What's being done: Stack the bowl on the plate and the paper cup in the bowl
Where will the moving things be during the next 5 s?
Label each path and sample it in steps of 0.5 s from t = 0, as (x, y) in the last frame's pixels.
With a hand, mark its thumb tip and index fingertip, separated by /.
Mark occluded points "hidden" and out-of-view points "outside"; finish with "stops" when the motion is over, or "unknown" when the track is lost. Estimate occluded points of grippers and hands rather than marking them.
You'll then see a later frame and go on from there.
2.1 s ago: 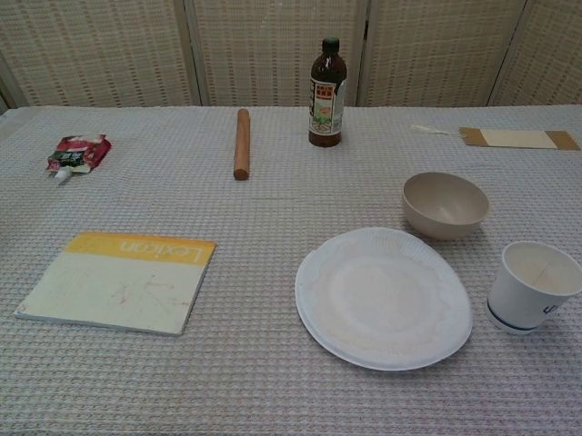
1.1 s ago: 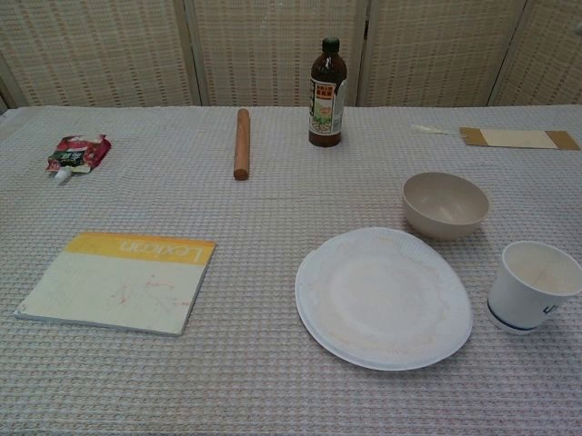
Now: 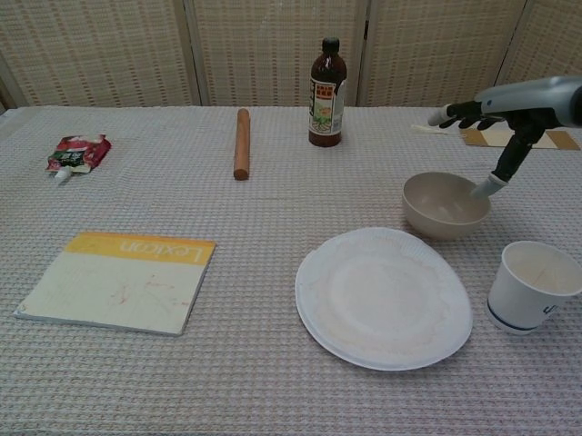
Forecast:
beige bowl: (446, 205) (446, 205) (446, 205) (445, 206) (441, 202) (410, 192) (390, 216) (387, 254) (389, 269) (395, 274) (396, 272)
robot hand: (473, 194)/(430, 122) (463, 213)/(420, 144) (459, 223)/(419, 154) (453, 228)/(416, 161) (441, 220)/(407, 151) (414, 212)/(370, 134) (400, 241)/(344, 155) (405, 285)/(336, 195) (406, 299)/(338, 209) (414, 305)/(342, 215) (417, 304)/(342, 214)

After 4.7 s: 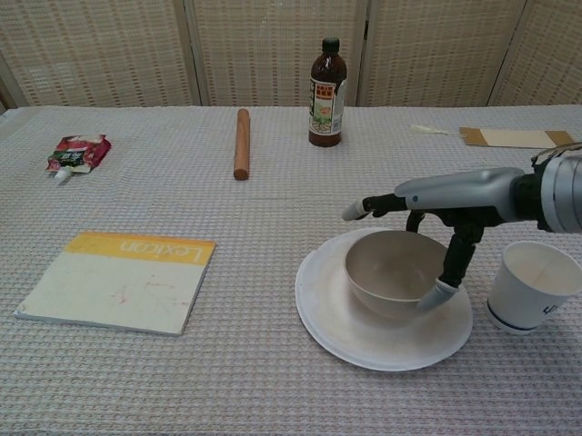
white paper cup: (533, 287) (533, 287) (533, 287) (533, 287) (533, 287) (533, 287) (533, 287) (532, 286) (530, 275) (503, 238) (442, 220)
robot hand: (419, 307)/(344, 216) (415, 302)/(341, 212) (418, 301)/(342, 213) (438, 290)/(353, 200) (501, 272)/(397, 171) (568, 283)/(455, 191) (573, 303)/(471, 227) (571, 307)/(480, 241) (559, 287)/(488, 240) (529, 243)/(469, 207) (464, 226)/(409, 190)

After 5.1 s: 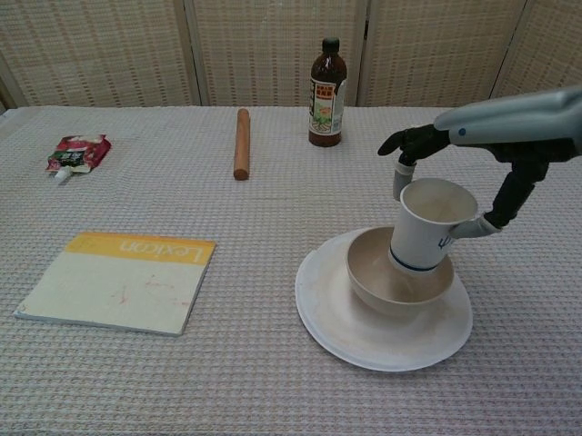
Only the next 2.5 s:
white paper cup: (431, 226) (411, 246) (411, 260) (405, 262) stops
robot hand: (452, 233)/(398, 197) (427, 254)/(379, 219) (427, 270)/(378, 234) (448, 268)/(370, 197) (526, 221)/(443, 112) outside

